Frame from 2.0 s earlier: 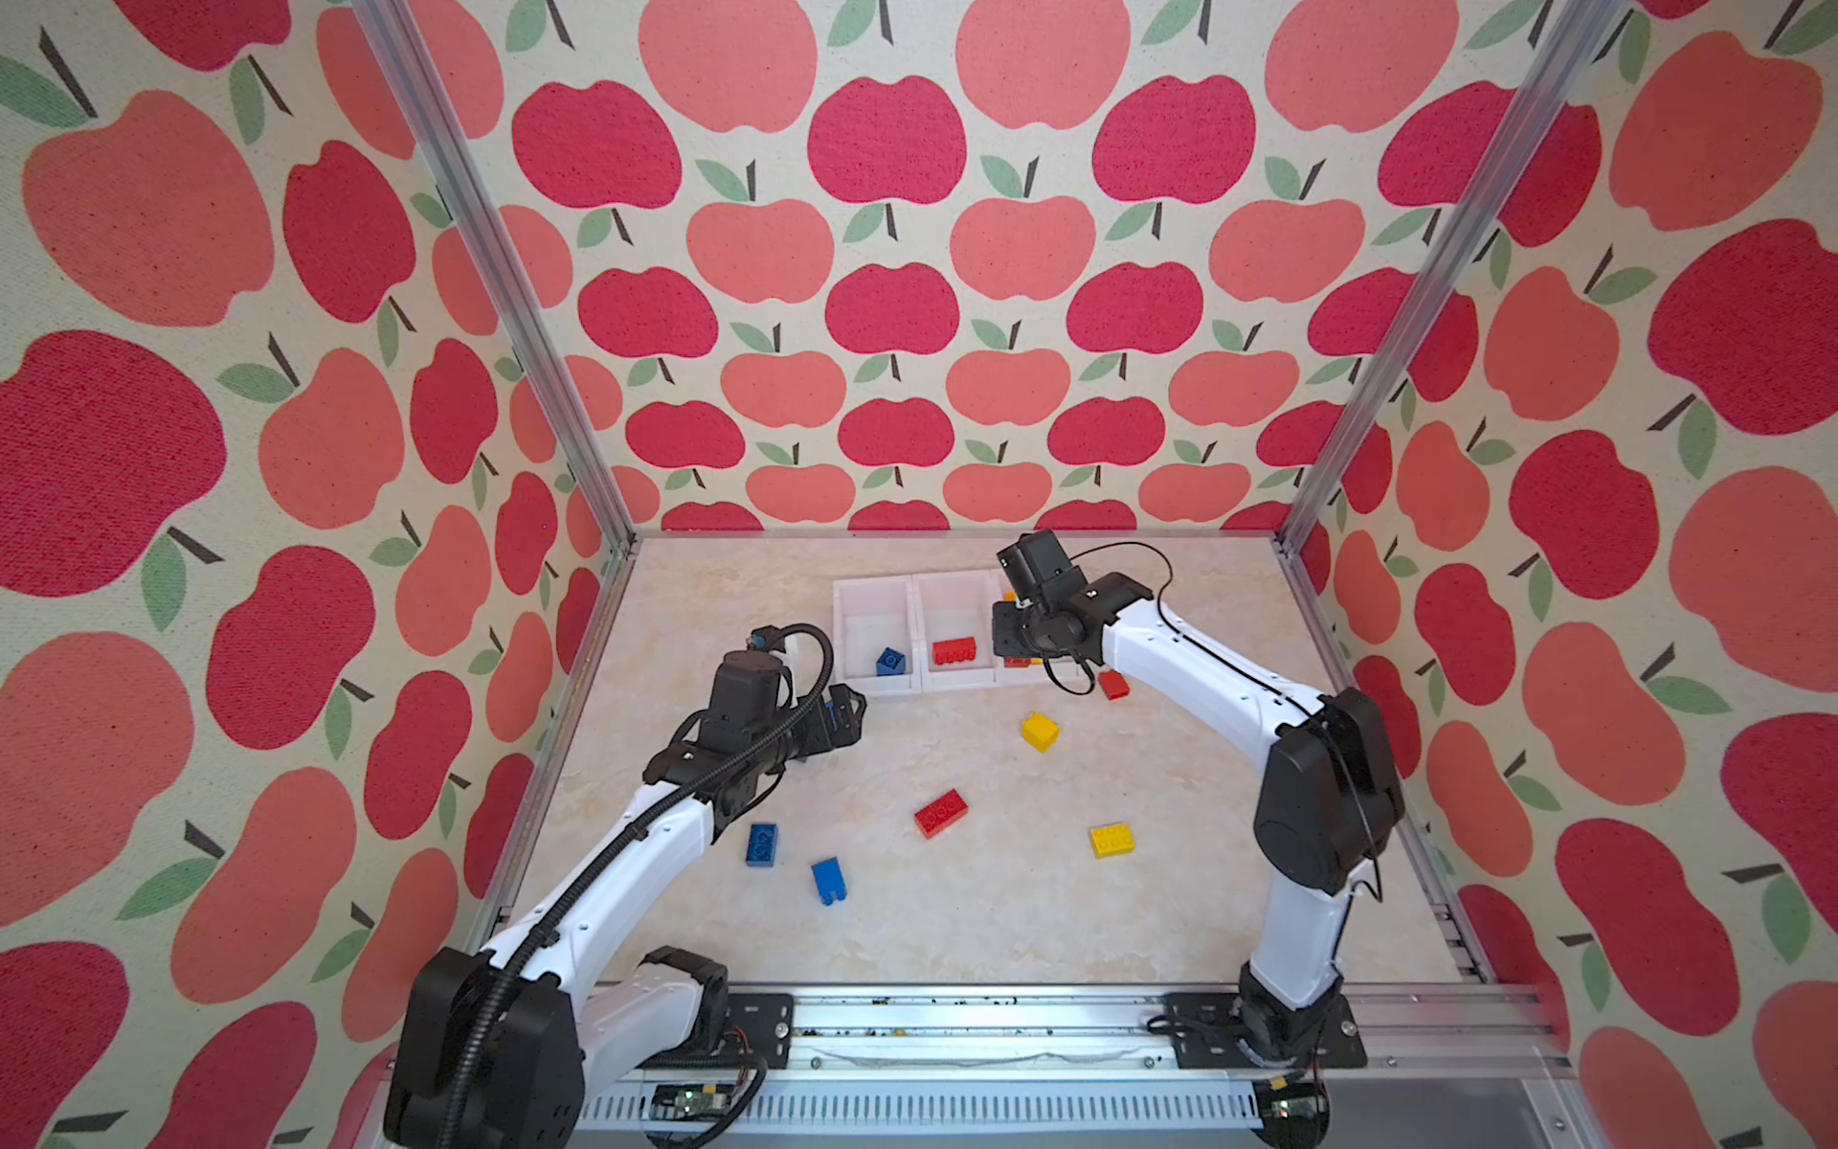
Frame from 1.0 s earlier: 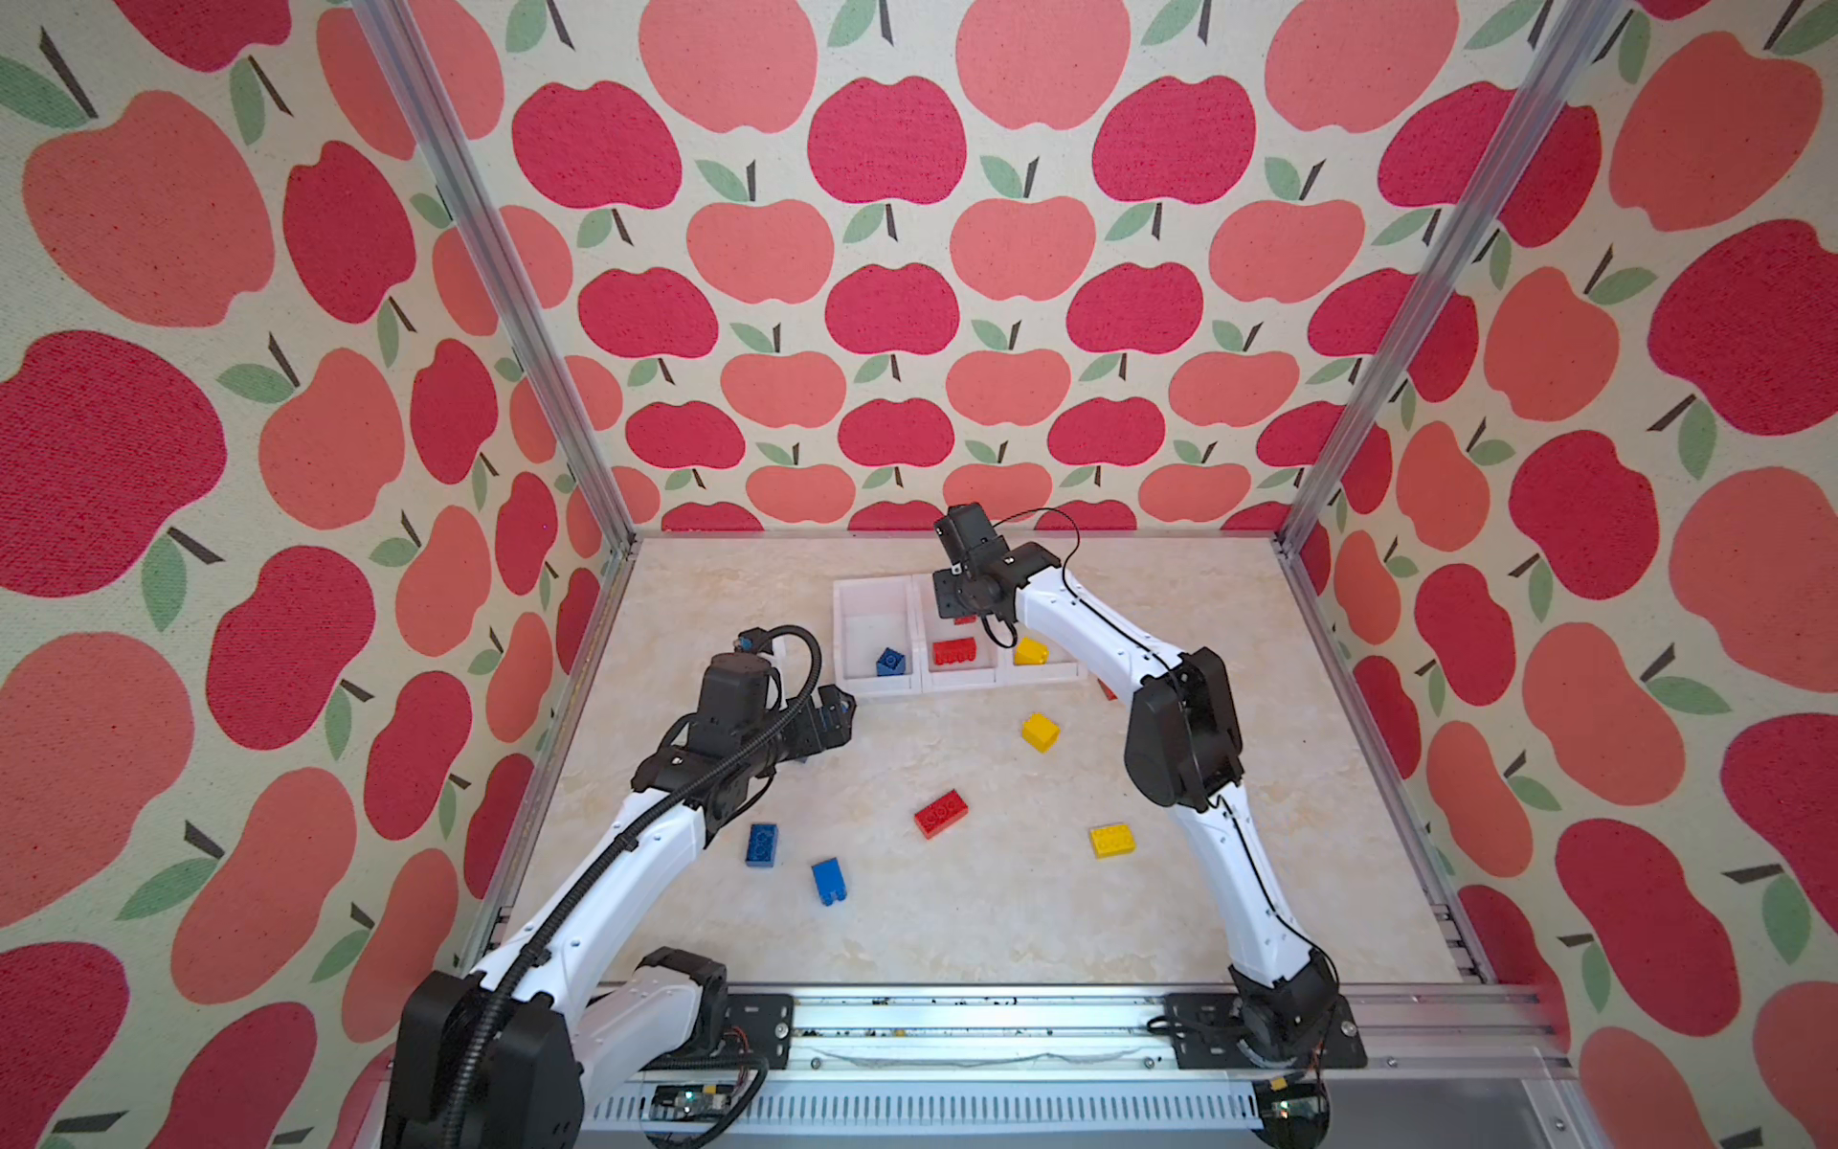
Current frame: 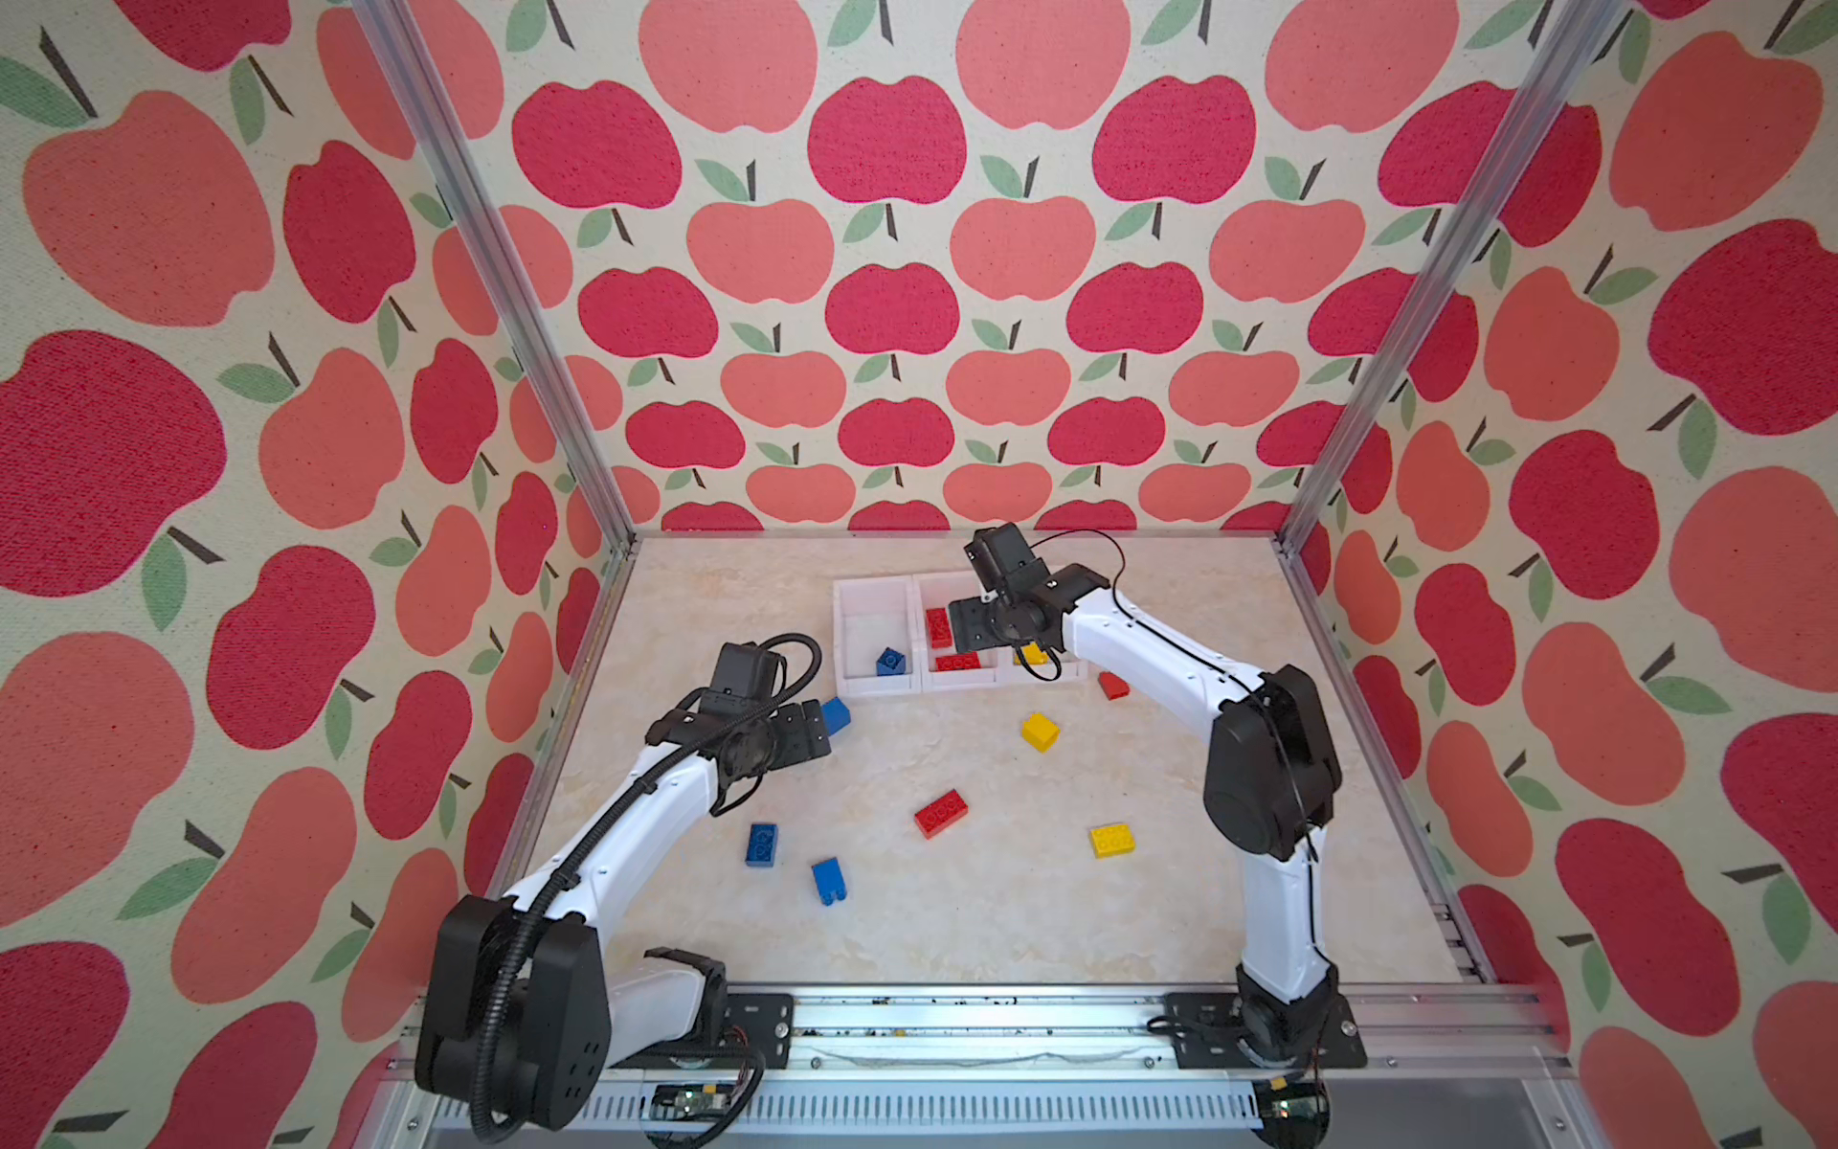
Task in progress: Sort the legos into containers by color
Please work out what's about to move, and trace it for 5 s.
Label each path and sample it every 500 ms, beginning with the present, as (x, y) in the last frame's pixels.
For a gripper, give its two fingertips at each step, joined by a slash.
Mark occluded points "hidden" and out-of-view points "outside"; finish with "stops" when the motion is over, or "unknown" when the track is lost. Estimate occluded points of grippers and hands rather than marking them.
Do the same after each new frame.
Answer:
narrow blue lego brick: hidden (798, 750) (798, 750) (797, 750) (795, 750) hidden hidden (882, 635) (882, 635) hidden hidden
left gripper: (781, 755)/(827, 747) (775, 747)/(818, 744) (773, 747)/(818, 744) (778, 747)/(816, 745) (789, 735)/(821, 735) (809, 707)/(840, 707) (853, 661)/(883, 663) (871, 635)/(903, 638) (867, 635)/(906, 638) (856, 652)/(899, 654) (843, 674)/(886, 673)
right gripper: (959, 649)/(954, 609) (1001, 706)/(998, 663) (1020, 738)/(1017, 694) (1020, 738)/(1020, 692) (1022, 742)/(1022, 696) (1030, 751)/(1027, 705) (1037, 756)/(1034, 710) (1045, 760)/(1042, 712) (1047, 763)/(1044, 714) (1042, 759)/(1031, 714) (1039, 754)/(1021, 713)

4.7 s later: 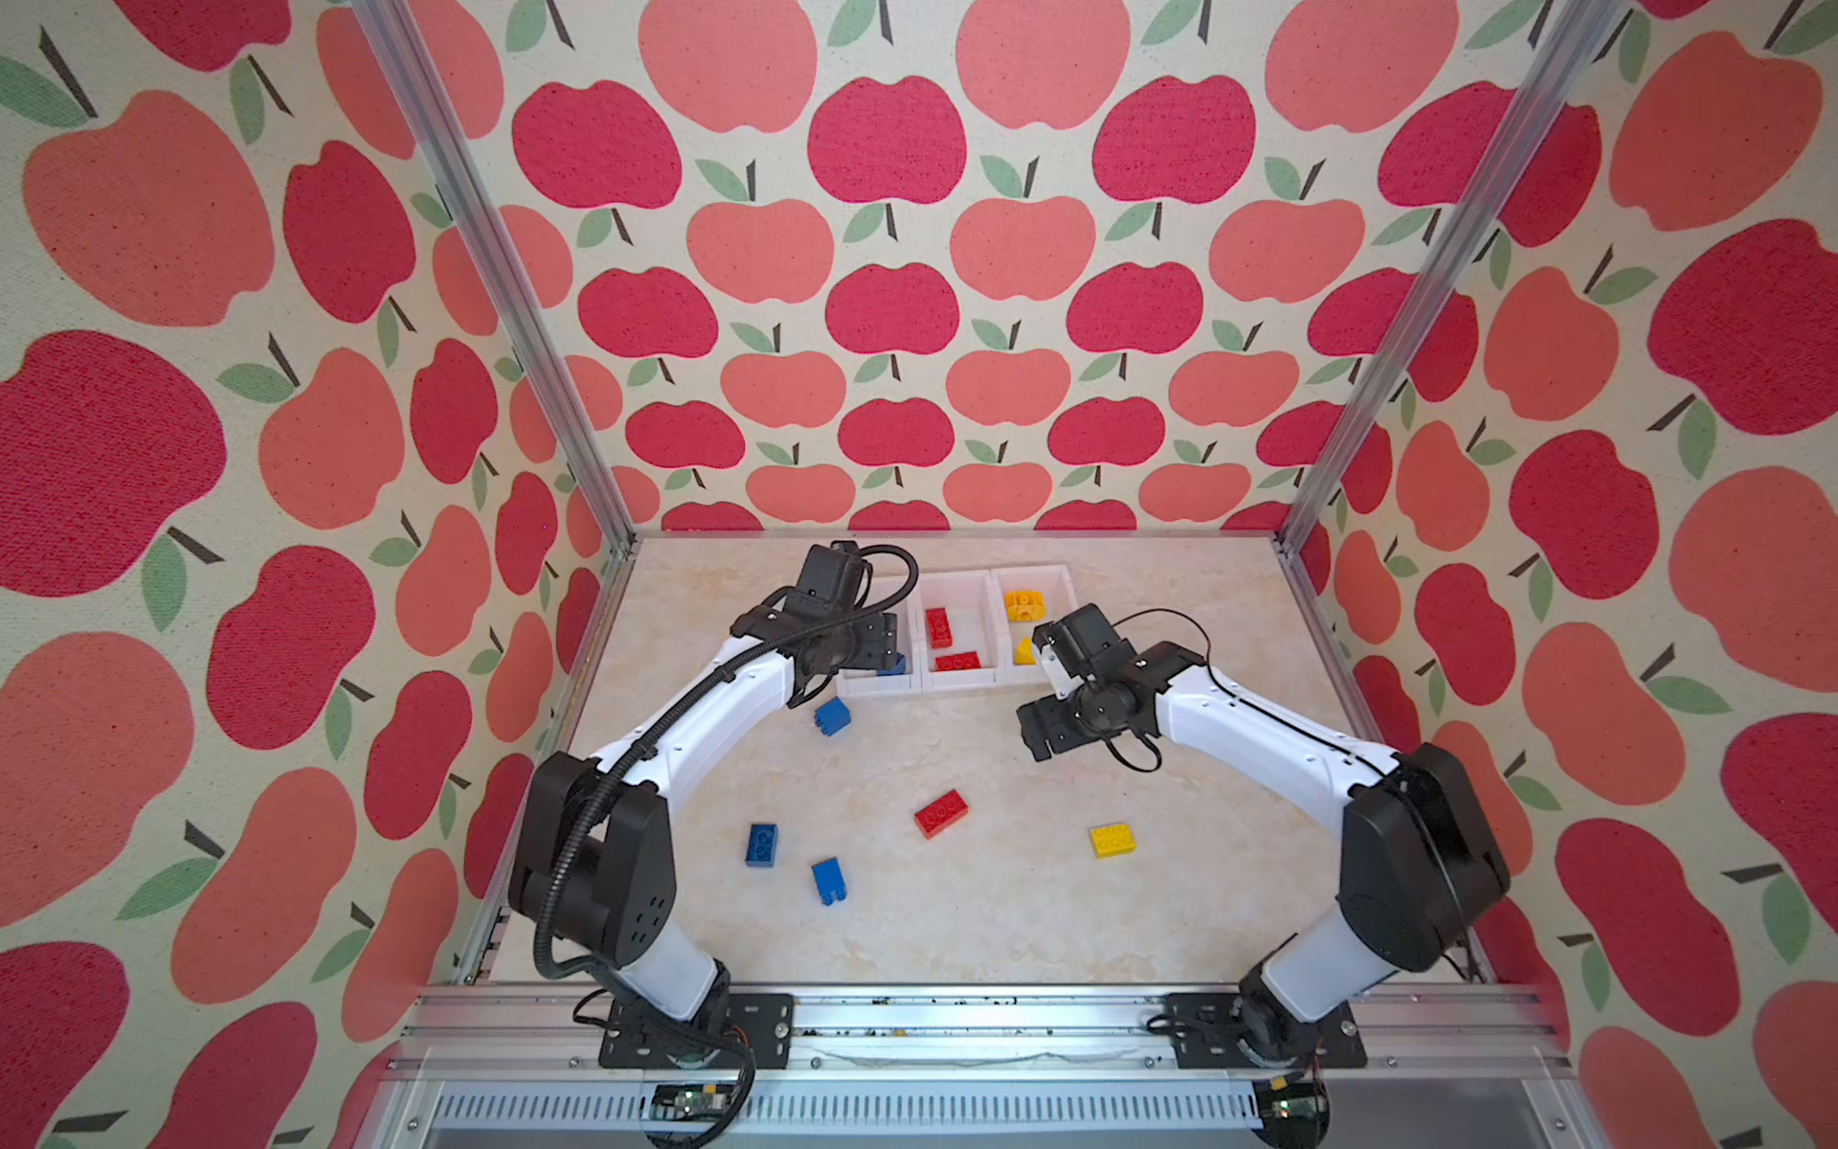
left gripper: (850, 664)/(893, 664) (839, 681)/(882, 680) (829, 695)/(872, 692) stops
right gripper: (1040, 755)/(1022, 712) (1038, 752)/(1019, 714) (1037, 749)/(1017, 715) (1041, 741)/(1021, 712) (1050, 717)/(1031, 689) (1055, 663)/(1040, 634) (1048, 645)/(1034, 616) (1043, 642)/(1029, 612) (1048, 651)/(1034, 615) (1083, 669)/(1069, 629) (1122, 693)/(1108, 655)

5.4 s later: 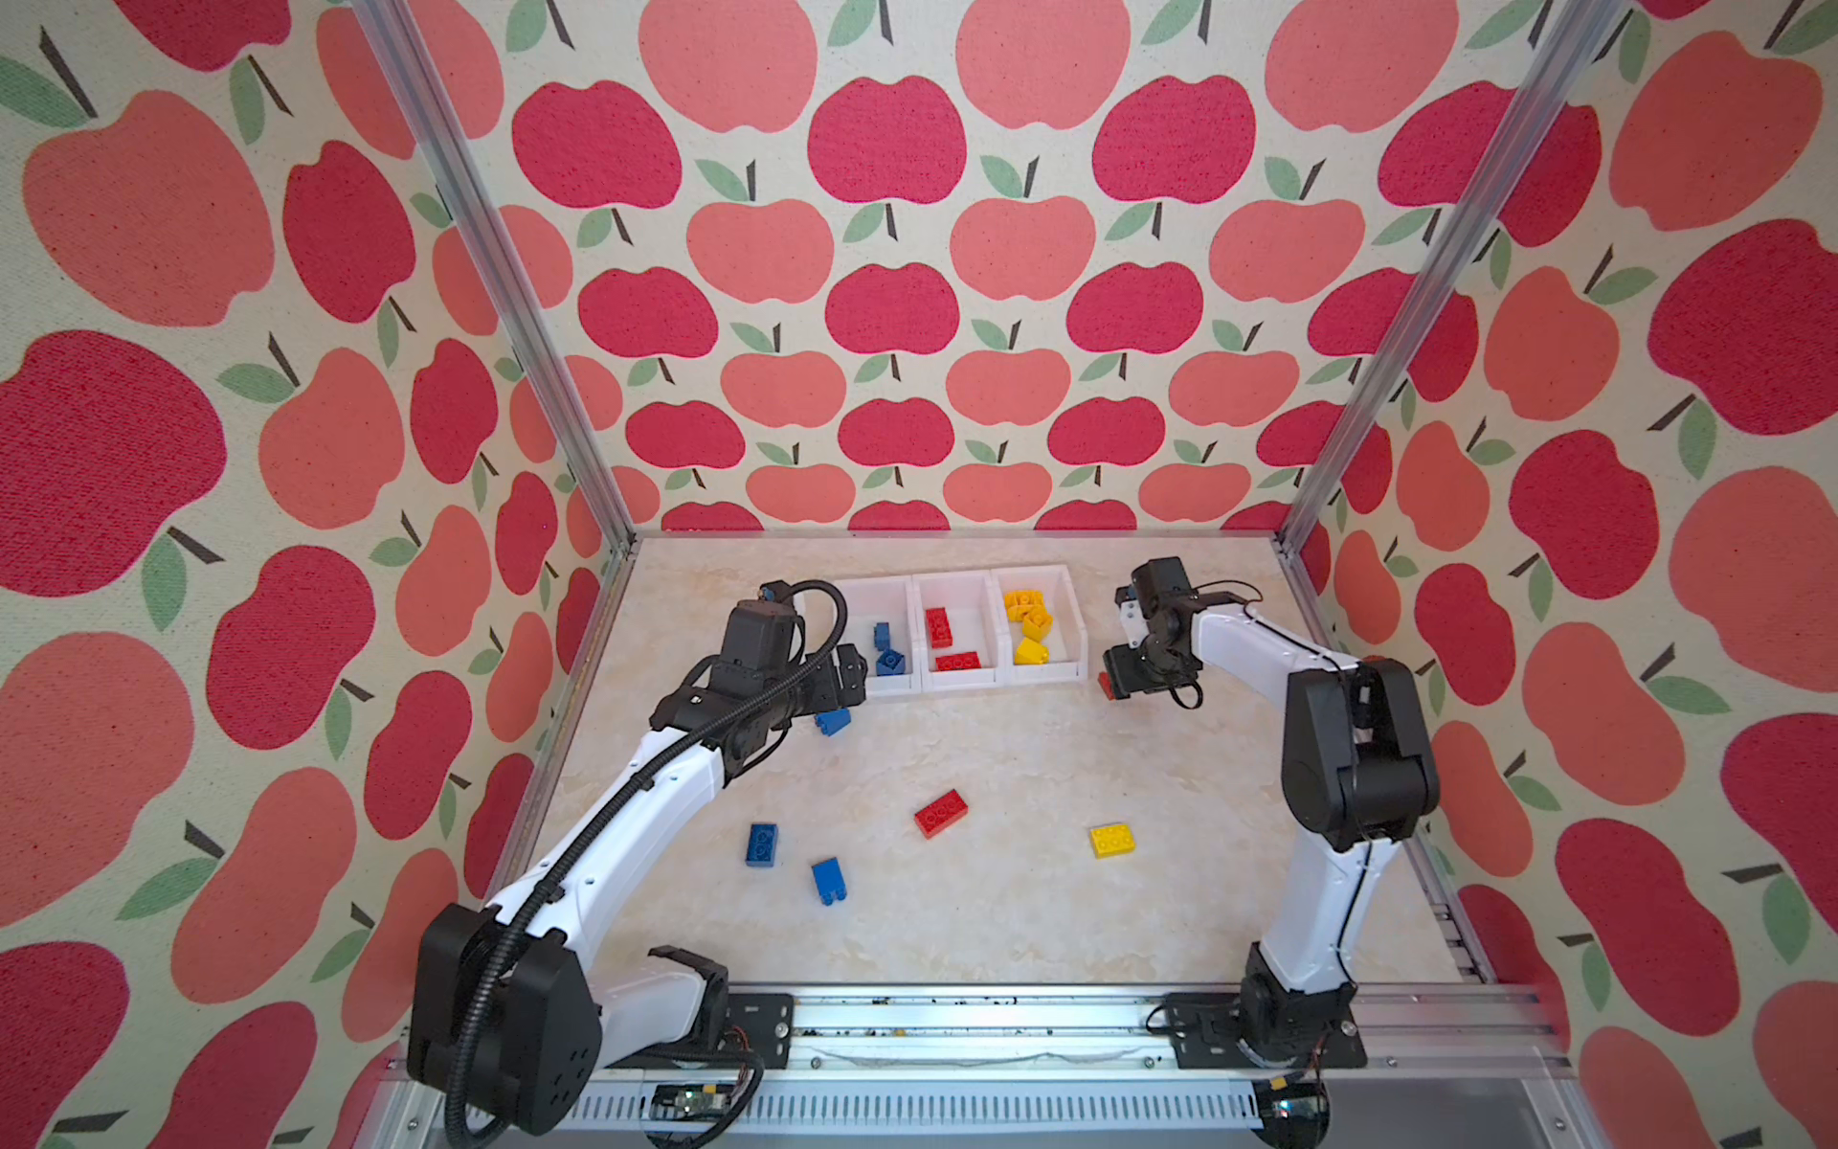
small red lego brick: (1111, 684) (1111, 684) hidden hidden hidden hidden hidden hidden hidden (965, 629) (965, 629)
right gripper: (1120, 695)/(1106, 658) (1114, 695)/(1100, 661) (1112, 696)/(1100, 670) (1109, 696)/(1098, 670) (1066, 680)/(1054, 655) (982, 657)/(971, 631) (957, 645)/(945, 619) (962, 641)/(947, 614) (967, 648)/(950, 613) (991, 673)/(976, 635) (1014, 697)/(999, 657)

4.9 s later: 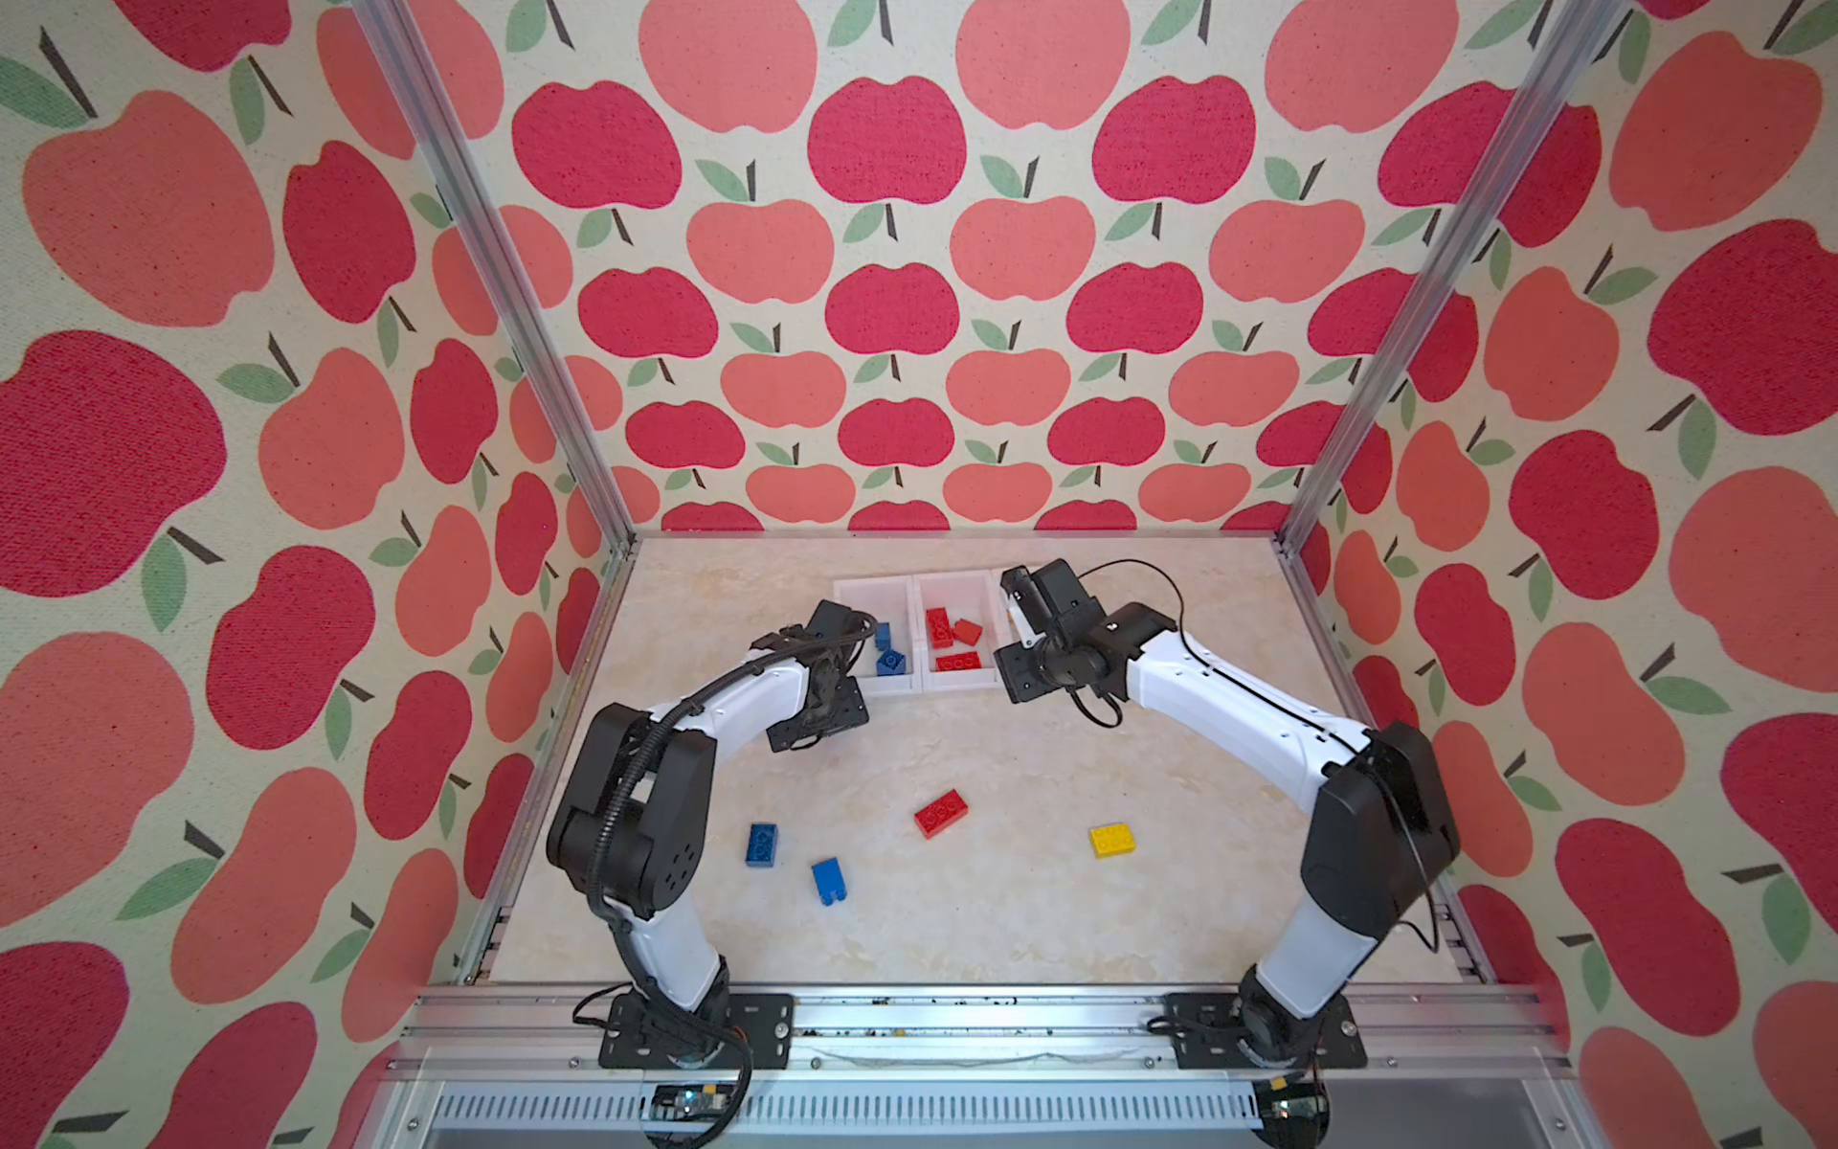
square blue lego brick: hidden hidden hidden hidden (827, 718) (827, 721) (827, 721) hidden hidden hidden (870, 664)
left gripper: (804, 735)/(859, 718) (810, 732)/(864, 712) (808, 730)/(860, 710) (810, 730)/(850, 710) (810, 730)/(845, 712) (810, 730)/(844, 712) (814, 721)/(848, 704) (836, 683)/(868, 669) (853, 664)/(887, 652) (857, 658)/(895, 646) (853, 657)/(900, 643)
right gripper: (1014, 698)/(999, 658) (1014, 695)/(999, 655) (1014, 695)/(999, 655) (1014, 695)/(999, 655) (1014, 695)/(999, 655) (1017, 697)/(1002, 656) (1034, 708)/(1020, 665) (1060, 725)/(1048, 682) (1075, 728)/(1063, 685) stops

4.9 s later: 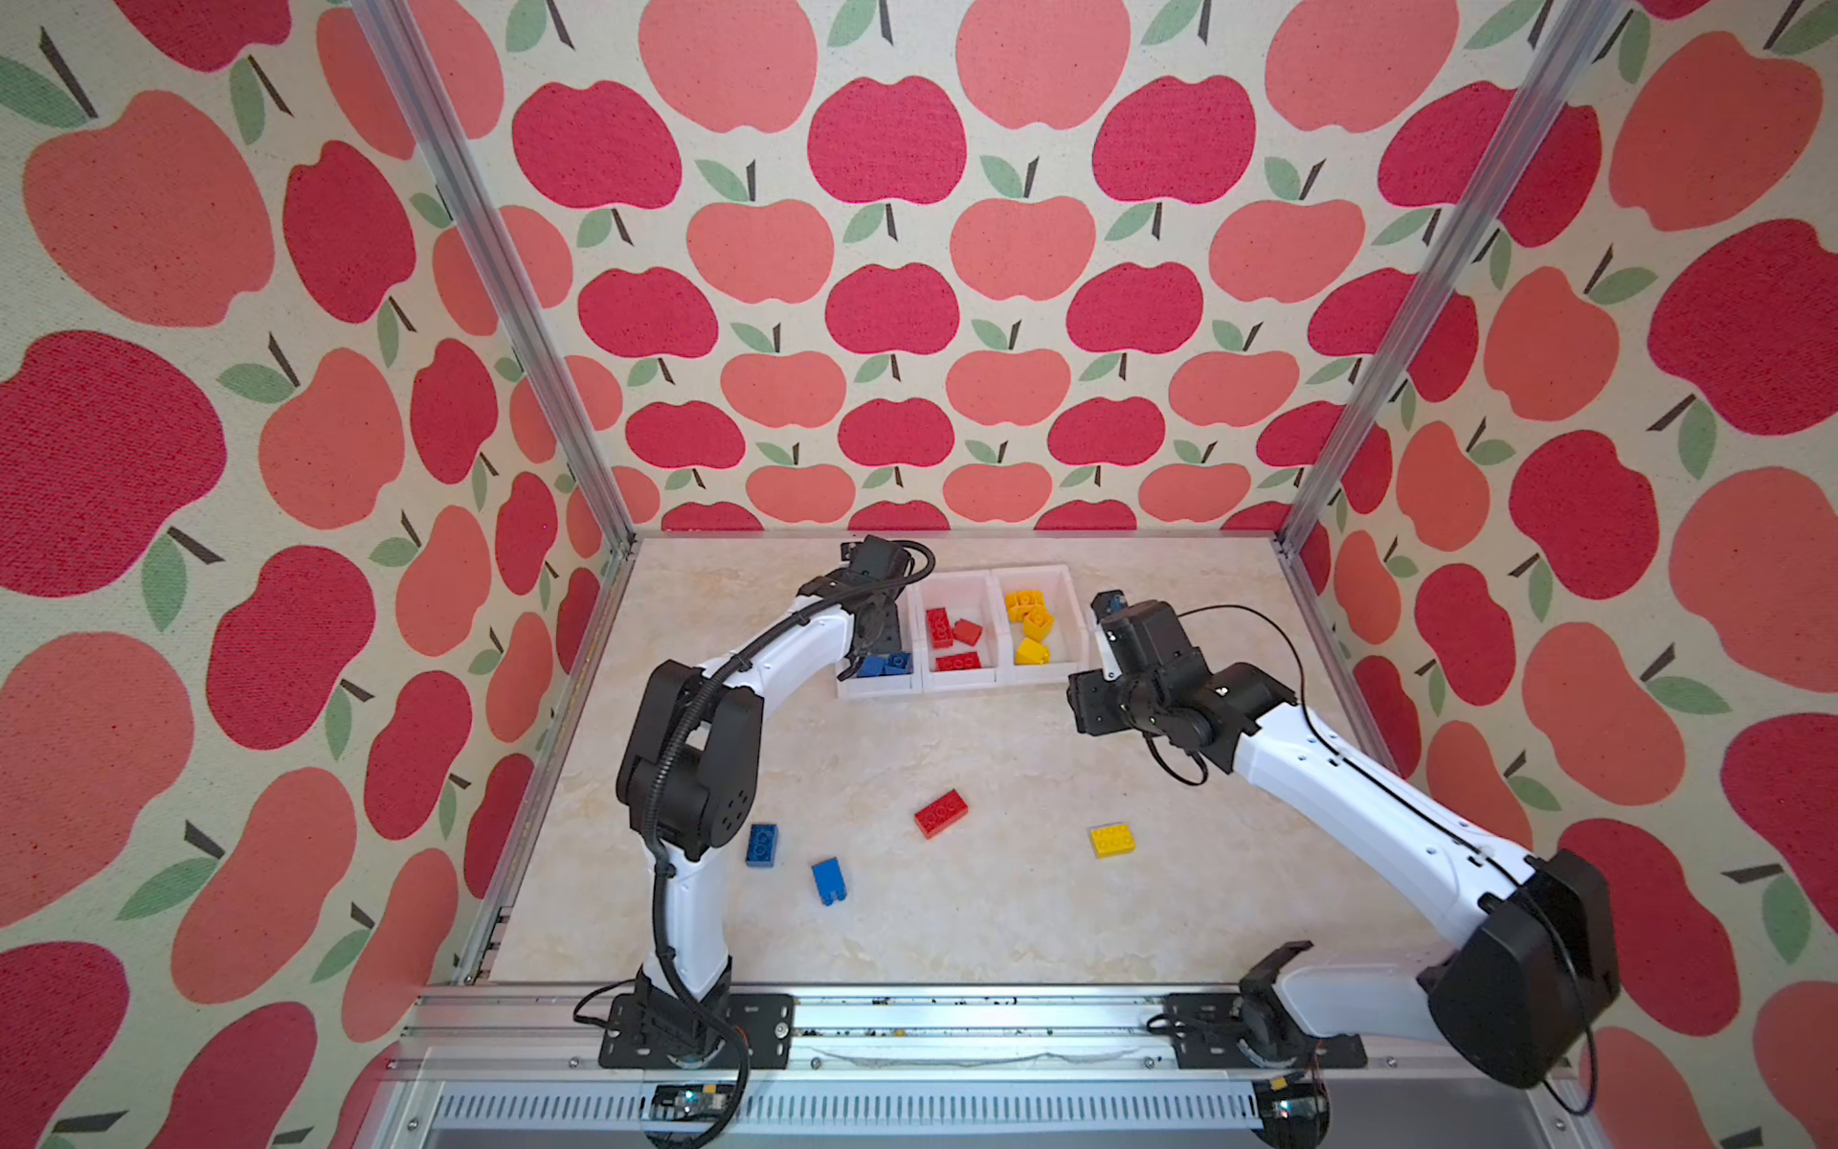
left gripper: (853, 658)/(899, 643) (853, 655)/(902, 641) (848, 688)/(895, 673) (844, 712)/(890, 698) (842, 721)/(890, 707) (841, 724)/(890, 710) (835, 728)/(884, 713) (829, 734)/(878, 719) (821, 743)/(870, 727) stops
right gripper: (1080, 730)/(1068, 687) (1086, 755)/(1077, 710) (1089, 809)/(1082, 763) (1093, 847)/(1087, 803) (1096, 856)/(1090, 815) (1097, 854)/(1091, 821) (1082, 781)/(1076, 750) (1058, 683)/(1052, 652) (1047, 659)/(1041, 630) (1038, 644)/(1032, 614) (1035, 647)/(1028, 612)

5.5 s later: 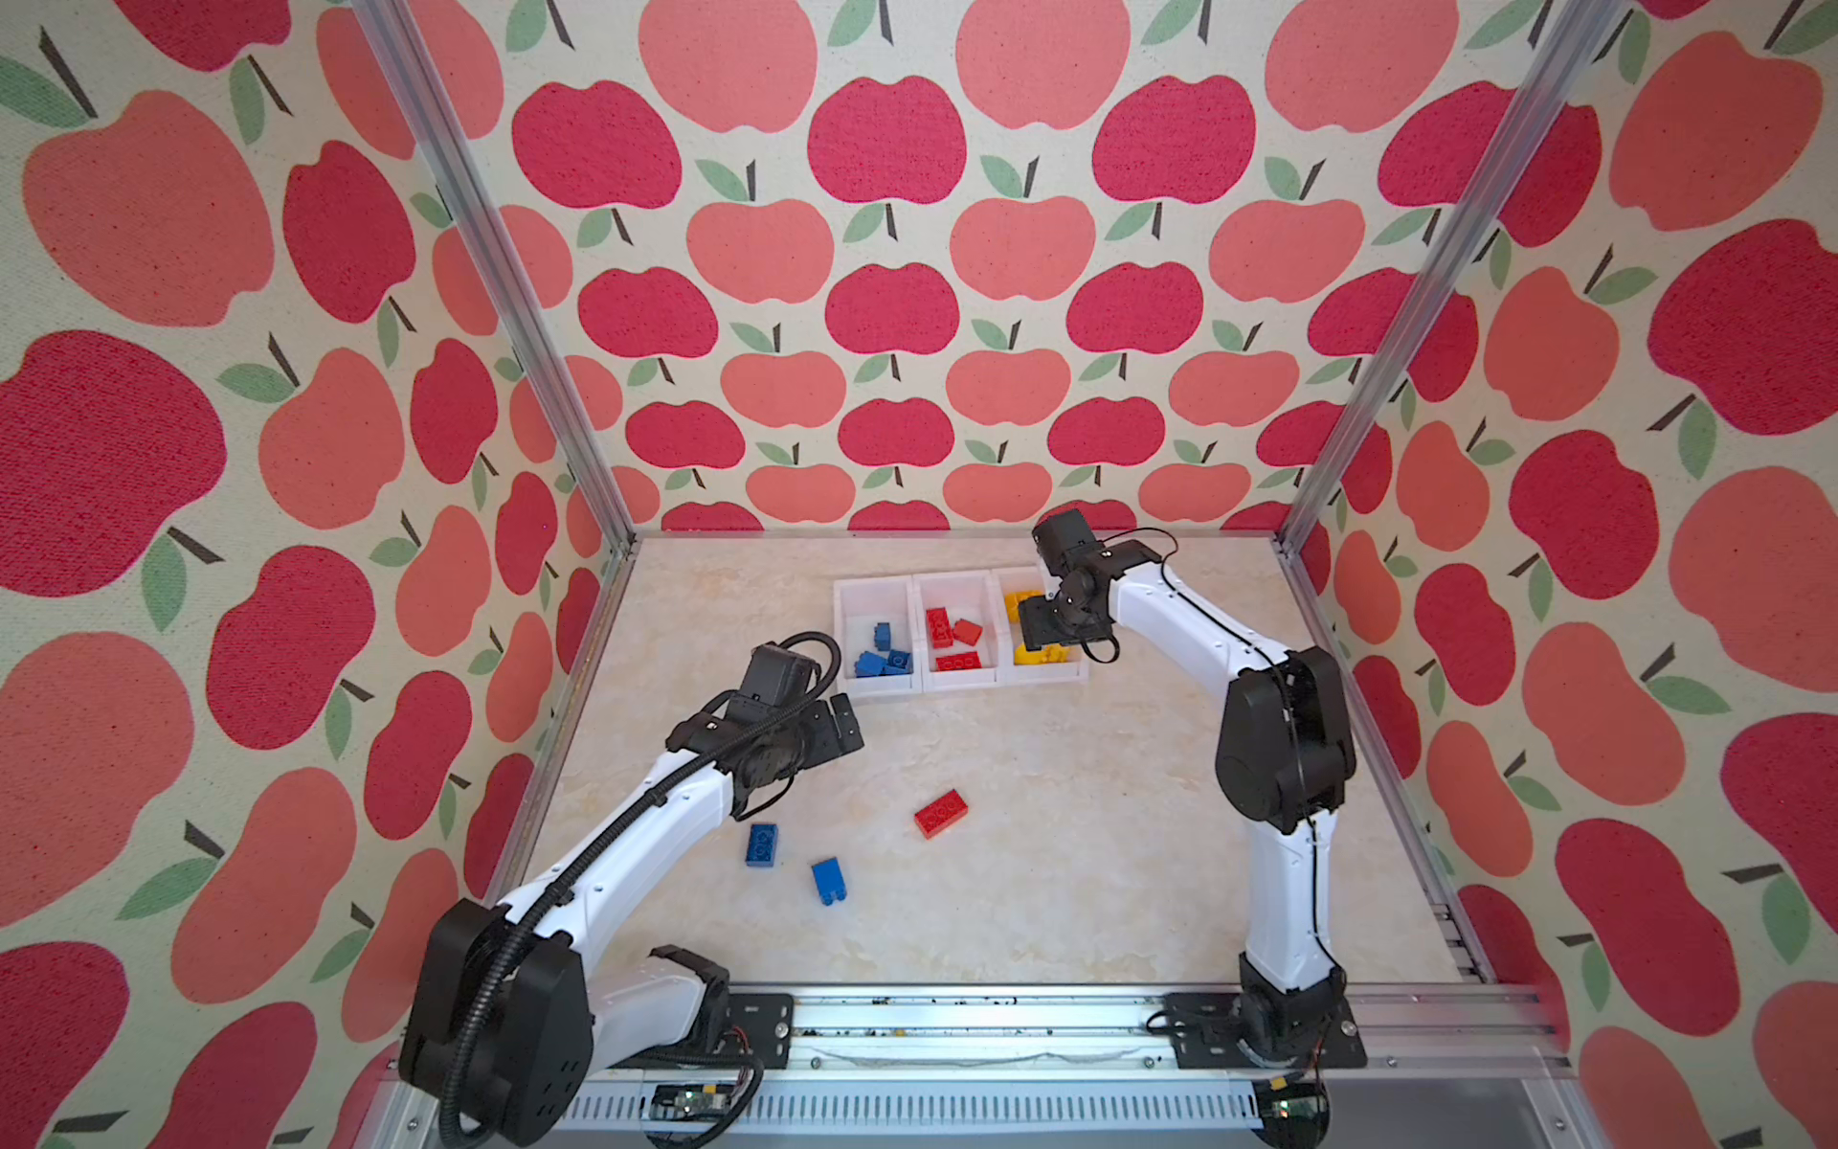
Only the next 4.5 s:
left gripper: (810, 758)/(859, 744) (781, 813)/(830, 796) (755, 842)/(806, 827) (748, 849)/(794, 839) (747, 850)/(784, 845) (757, 832)/(792, 826) (797, 753)/(829, 747) (835, 674)/(865, 670) (847, 631)/(875, 629) (847, 629)/(876, 626)
right gripper: (1031, 649)/(1022, 609) (1031, 707)/(1020, 664) (1041, 719)/(1031, 676) (1045, 725)/(1037, 681) (1048, 730)/(1040, 684) (1052, 737)/(1044, 691) (1058, 746)/(1051, 700) stops

